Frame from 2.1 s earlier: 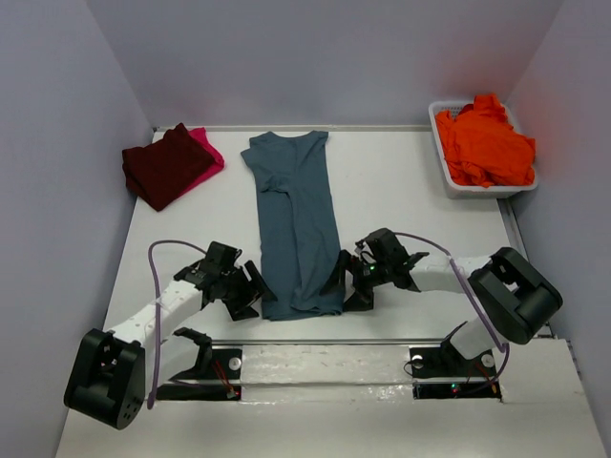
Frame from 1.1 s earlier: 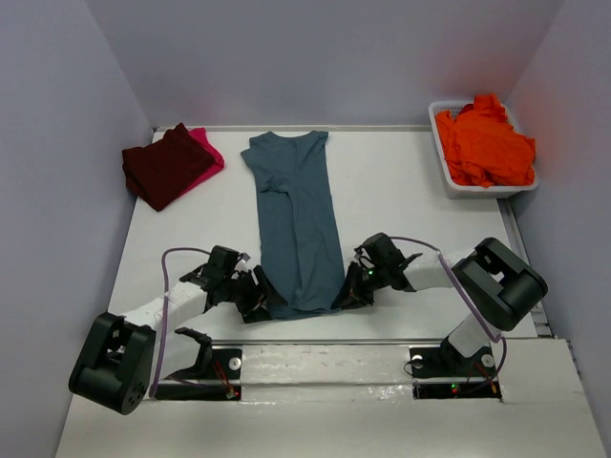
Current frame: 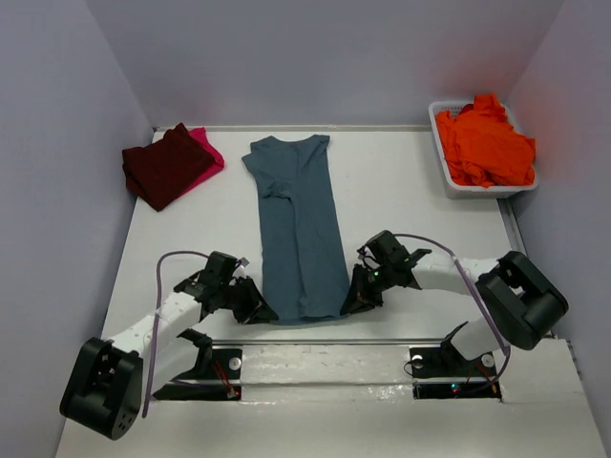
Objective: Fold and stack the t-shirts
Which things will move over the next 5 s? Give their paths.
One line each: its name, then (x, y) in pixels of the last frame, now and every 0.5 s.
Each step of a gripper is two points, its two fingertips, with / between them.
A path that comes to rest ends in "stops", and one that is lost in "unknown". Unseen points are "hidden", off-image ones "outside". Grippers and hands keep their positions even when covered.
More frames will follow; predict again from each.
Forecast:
slate-blue t-shirt: (297, 229) (298, 238) (297, 227) (296, 211) (296, 206) (295, 205) (291, 203) (289, 202) stops
robot's left gripper: (275, 317)/(276, 317) (273, 332)/(274, 332) (278, 295)/(279, 294) (271, 230)/(271, 230) (277, 209)/(277, 208) (272, 212)/(277, 208) (262, 206)/(263, 205) (257, 200)/(275, 186) (269, 199)/(289, 188) (274, 249)/(295, 238) (278, 254)/(298, 242)
robot's right gripper: (341, 314)/(342, 314) (348, 321)/(349, 321) (335, 291)/(335, 291) (327, 230)/(328, 230) (322, 201)/(323, 202) (317, 205)/(331, 211) (312, 199)/(327, 206) (313, 195)/(330, 202) (319, 186)/(332, 192) (307, 223)/(312, 226) (300, 216)/(304, 218)

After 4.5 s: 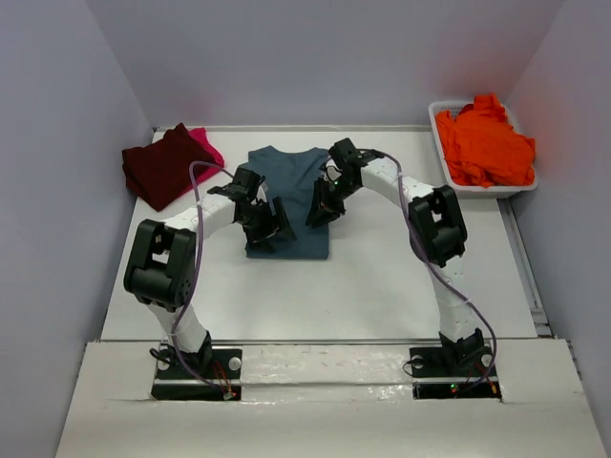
robot's left gripper: (274, 249)/(295, 238) (278, 254)/(298, 242) (284, 258)/(304, 245) (285, 236)/(306, 225) (288, 236)/(309, 226) (287, 231)/(307, 220) (279, 227)/(299, 215) (263, 224)/(281, 211) (253, 216)/(271, 203) (242, 205)/(260, 191) (235, 240)/(255, 225)
robot's right gripper: (307, 223)/(312, 226) (300, 216)/(304, 218) (317, 205)/(321, 209) (320, 199)/(326, 203) (324, 228)/(330, 232) (317, 237)/(322, 241) (319, 254)/(319, 254) (319, 256)/(319, 256) (320, 257)/(320, 257) (322, 259)/(322, 260) (326, 260)/(340, 265)

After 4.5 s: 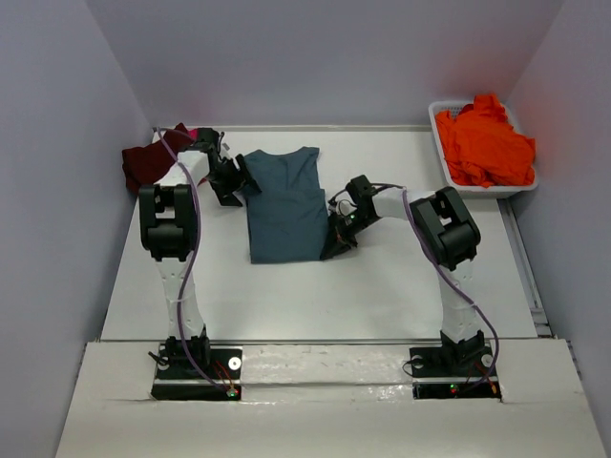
slate-blue t-shirt: (284, 205) (284, 205) (284, 205) (284, 205) (284, 205) (284, 205) (284, 205) (284, 205) (285, 206) (286, 215) (289, 232)
robot's left gripper: (242, 205)/(260, 191) (235, 240)/(255, 225) (240, 268)/(261, 252) (242, 261)/(263, 247) (246, 260)/(265, 246) (248, 258)/(267, 244) (251, 259)/(270, 245) (255, 260)/(273, 246) (258, 260)/(274, 247) (268, 261)/(268, 261) (279, 286)/(279, 286)
robot's right gripper: (322, 259)/(322, 260) (326, 260)/(340, 265) (325, 264)/(342, 272) (321, 256)/(336, 265) (329, 237)/(344, 245) (327, 242)/(341, 250) (326, 244)/(338, 254) (322, 242)/(333, 253) (319, 247)/(328, 255) (325, 256)/(326, 257) (335, 265)/(335, 265)

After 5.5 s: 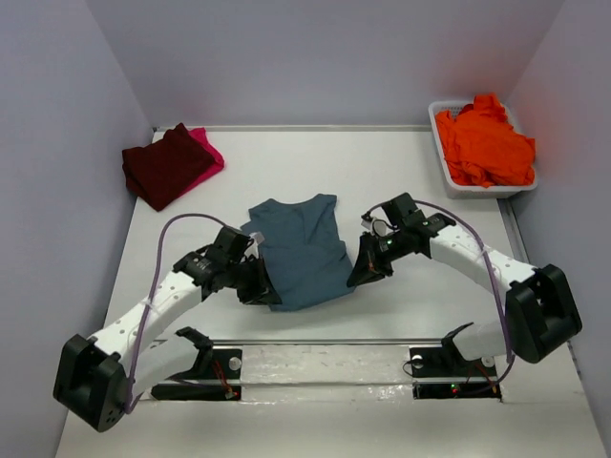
slate-blue t-shirt: (300, 252) (298, 240) (291, 220) (287, 210) (299, 218) (309, 256) (303, 241) (303, 239) (301, 238) (300, 237) (297, 232)
robot's left gripper: (278, 301)/(278, 301) (279, 261)/(279, 261) (277, 232)/(277, 232) (268, 209)/(268, 209) (289, 262)/(289, 262) (290, 303)/(290, 303) (295, 270)/(295, 270) (304, 259)/(304, 259) (305, 248)/(305, 248) (294, 239)/(294, 239) (280, 232)/(280, 232)
robot's right gripper: (348, 284)/(348, 284) (339, 252)/(339, 252) (321, 210)/(321, 210) (320, 185)/(320, 185) (341, 233)/(341, 233) (358, 277)/(358, 277) (350, 232)/(350, 232) (333, 214)/(333, 214) (324, 207)/(324, 207) (319, 206)/(319, 206) (316, 202)/(316, 202)

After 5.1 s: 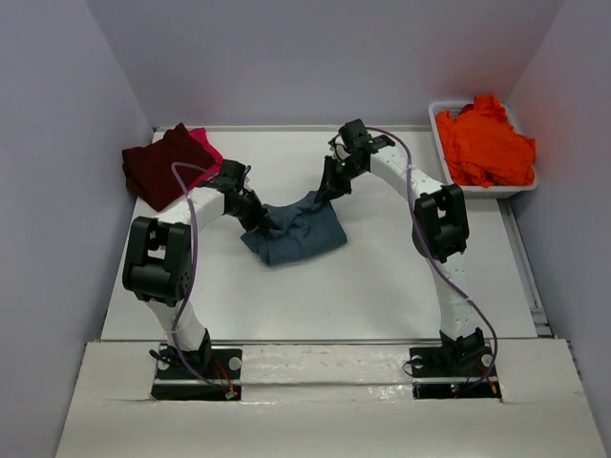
robot's left gripper: (278, 230)/(278, 230) (267, 227)/(277, 220) (256, 206)/(276, 191) (244, 205)/(267, 191) (269, 231)/(294, 222) (277, 247)/(301, 240) (279, 249)/(302, 242) (280, 249)/(304, 243) (283, 249)/(307, 242) (284, 248)/(308, 241) (289, 233)/(313, 226)
robot's right gripper: (316, 202)/(316, 202) (310, 200)/(314, 202) (302, 188)/(325, 196) (307, 177)/(325, 183) (316, 208)/(316, 208) (310, 219)/(310, 219) (303, 208)/(303, 208) (317, 183)/(318, 184) (323, 190)/(324, 190) (320, 240)/(320, 240) (317, 244)/(326, 249)

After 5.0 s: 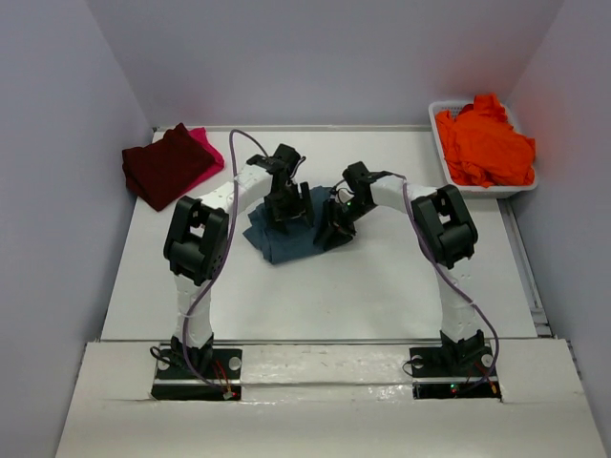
robot's left gripper: (289, 233)/(313, 226) (281, 231)/(305, 223) (268, 222)/(291, 213) (252, 214)/(274, 205) (233, 204)/(255, 195) (253, 185)/(277, 175) (284, 228)/(307, 218) (289, 243)/(311, 233) (289, 244)/(310, 233) (283, 245)/(304, 234) (272, 240)/(294, 229)
robot's right gripper: (317, 244)/(326, 249) (312, 240)/(327, 249) (311, 240)/(326, 249) (311, 240)/(326, 249) (312, 239)/(327, 248) (311, 213)/(329, 220) (313, 221)/(316, 223) (311, 218)/(314, 220) (325, 208)/(327, 209) (325, 206)/(327, 208) (327, 214)/(329, 215)

